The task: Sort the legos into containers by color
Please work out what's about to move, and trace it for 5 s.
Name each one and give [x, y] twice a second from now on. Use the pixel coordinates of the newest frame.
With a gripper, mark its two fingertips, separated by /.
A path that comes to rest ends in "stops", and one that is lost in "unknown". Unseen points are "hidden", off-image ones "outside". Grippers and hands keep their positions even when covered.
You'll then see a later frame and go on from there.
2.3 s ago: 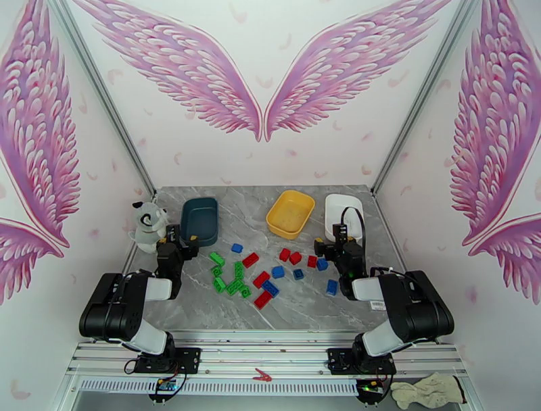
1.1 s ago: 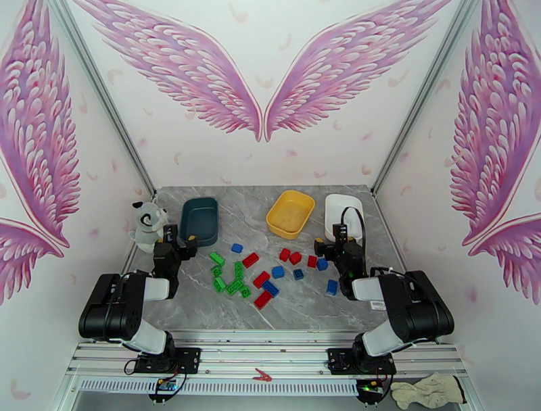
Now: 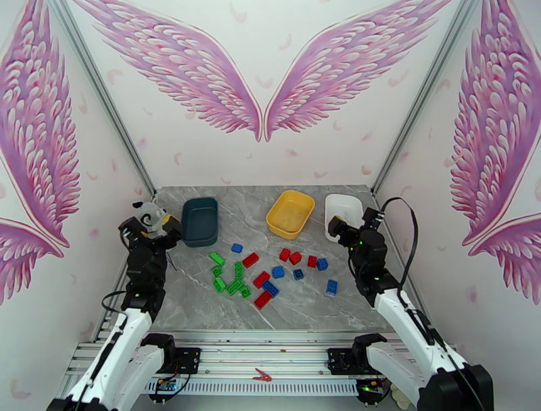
small blue lego brick: [322, 264] [322, 264] hidden hidden hidden hidden hidden hidden [286, 216] stops
left gripper: [141, 232]/[167, 216] [197, 244]/[223, 237] [220, 251]/[246, 255] [227, 253]/[253, 256] [228, 253]/[254, 256] [228, 253]/[255, 256] [229, 250]/[255, 253] [228, 246]/[252, 248] [224, 243]/[244, 244] stops
right gripper: [336, 217]/[360, 231] [320, 245]/[342, 250] [320, 258]/[339, 260] [318, 260]/[335, 260] [317, 261]/[333, 261] [317, 262]/[331, 262] [313, 251]/[324, 251] [297, 222]/[308, 222] [282, 205]/[298, 205] [276, 227]/[294, 227] [279, 237]/[297, 237]

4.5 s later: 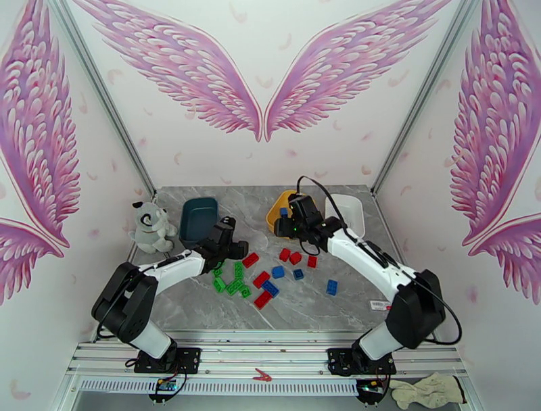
left gripper: [227, 244]/[246, 246] [228, 245]/[245, 248] [228, 246]/[244, 249] [229, 246]/[245, 249] [231, 246]/[243, 249] [237, 238]/[248, 242] [265, 213]/[276, 216] [269, 211]/[286, 214] [249, 245]/[267, 253] [258, 262]/[274, 272] [270, 268]/[283, 279]
right gripper: [276, 227]/[294, 227] [279, 237]/[297, 237] [281, 247]/[300, 247] [282, 247]/[301, 247] [285, 246]/[304, 246] [290, 249]/[308, 250] [298, 246]/[316, 249] [301, 246]/[320, 249] [296, 247]/[314, 252] stops

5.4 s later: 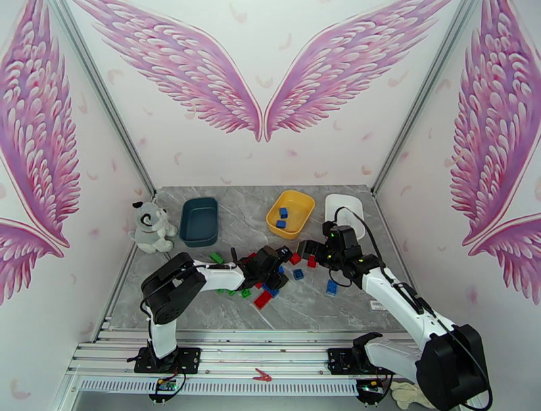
small blue lego brick: [278, 271] [281, 274] [278, 258] [280, 230] [293, 223] [293, 222] [293, 222] [293, 222] [293, 222] hidden [294, 222]
small dark blue lego brick: [298, 274] [298, 274] [298, 274] [298, 274] [298, 274] [298, 274] [298, 274] hidden hidden hidden [285, 226]
left gripper: [273, 268]/[286, 281] [277, 270]/[285, 279] [273, 253]/[281, 264] [273, 224]/[283, 234] [278, 213]/[292, 223] [263, 225]/[279, 235] [233, 246]/[258, 250] [233, 254]/[257, 259] [238, 248]/[262, 252] [243, 241]/[266, 245] [247, 243]/[270, 250]
right gripper: [299, 247]/[318, 251] [300, 247]/[319, 251] [301, 247]/[320, 251] [300, 246]/[318, 250] [301, 246]/[319, 250] [296, 255]/[314, 258] [287, 268]/[305, 268] [289, 273]/[304, 273] [290, 261]/[301, 260] [285, 229]/[297, 228] [283, 215]/[298, 213]

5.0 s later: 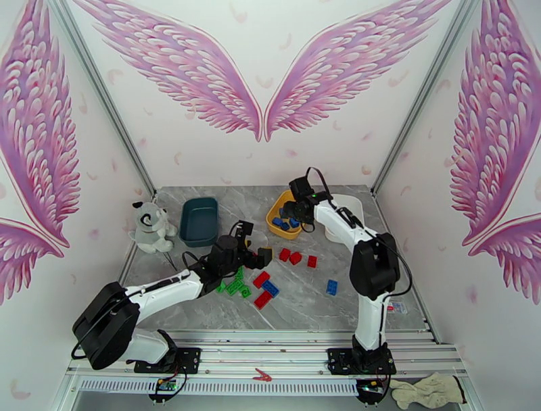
medium blue lego brick: [332, 287] [332, 287] [332, 287] [332, 287] [332, 287] [330, 287] hidden [283, 214] [278, 217] stops
left gripper: [248, 244]/[270, 250] [255, 249]/[277, 258] [261, 254]/[283, 264] [265, 256]/[287, 269] [265, 256]/[287, 269] [260, 252]/[282, 262] [248, 244]/[270, 250] [239, 242]/[261, 245] [230, 244]/[253, 244] stops
right gripper: [282, 214]/[298, 212] [302, 249]/[319, 249] [318, 278]/[335, 281] [320, 283]/[337, 286] [321, 285]/[337, 288] [315, 269]/[327, 272] [293, 230]/[306, 233] [279, 225]/[289, 224] [278, 271]/[278, 261] [278, 310]/[270, 295] [273, 319]/[272, 305]

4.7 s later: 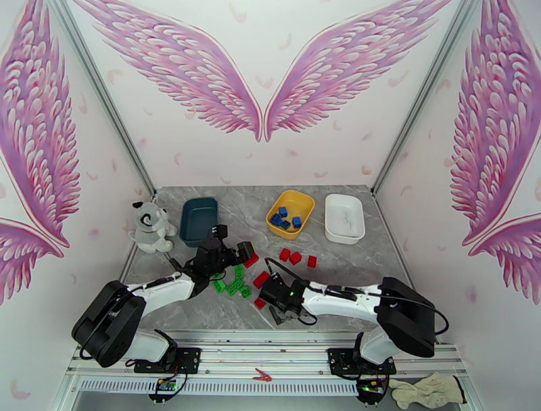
long blue lego brick: hidden hidden hidden [270, 289] [270, 289] [283, 261] [286, 221] hidden [292, 215] stops
long red lego brick: [263, 299] [263, 299] [255, 293] [251, 288] stops
left gripper: [227, 245]/[250, 244] [226, 244]/[249, 243] [225, 244]/[249, 243] [220, 244]/[244, 241] [218, 244]/[242, 240] [230, 244]/[254, 244] [237, 246]/[260, 249] [238, 246]/[258, 250] [243, 246]/[261, 251] [246, 249]/[261, 255] [246, 253]/[260, 260]
right gripper: [277, 322]/[269, 307] [270, 317]/[275, 304] [262, 304]/[276, 294] [261, 297]/[276, 289] [264, 293]/[276, 287] [277, 262]/[289, 258] [280, 217]/[294, 216] [279, 218]/[295, 217] [282, 249]/[298, 247] [282, 263]/[299, 261] [280, 263]/[297, 261]

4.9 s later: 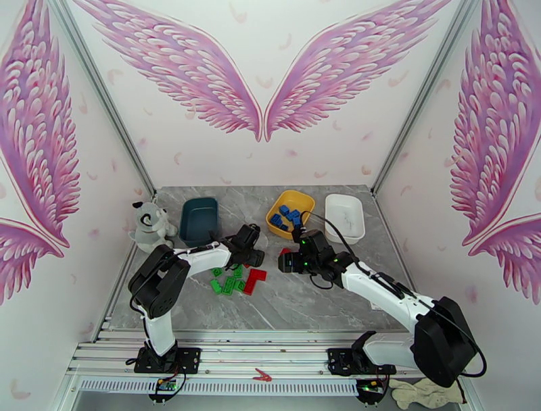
long red lego brick: [250, 260] hidden hidden hidden hidden hidden hidden [211, 221] stops
left gripper: [246, 253]/[260, 260] [246, 254]/[259, 261] [246, 255]/[257, 262] [242, 251]/[252, 257] [218, 226]/[228, 230] [201, 213]/[215, 216] [218, 237]/[236, 243] [240, 273]/[254, 282] [246, 283]/[258, 293] stops
right gripper: [280, 263]/[297, 261] [280, 263]/[297, 261] [280, 263]/[297, 261] [276, 262]/[293, 260] [263, 260]/[279, 258] [258, 262]/[275, 260] [265, 263]/[282, 262] [273, 261]/[290, 261] [275, 259]/[291, 259] stops

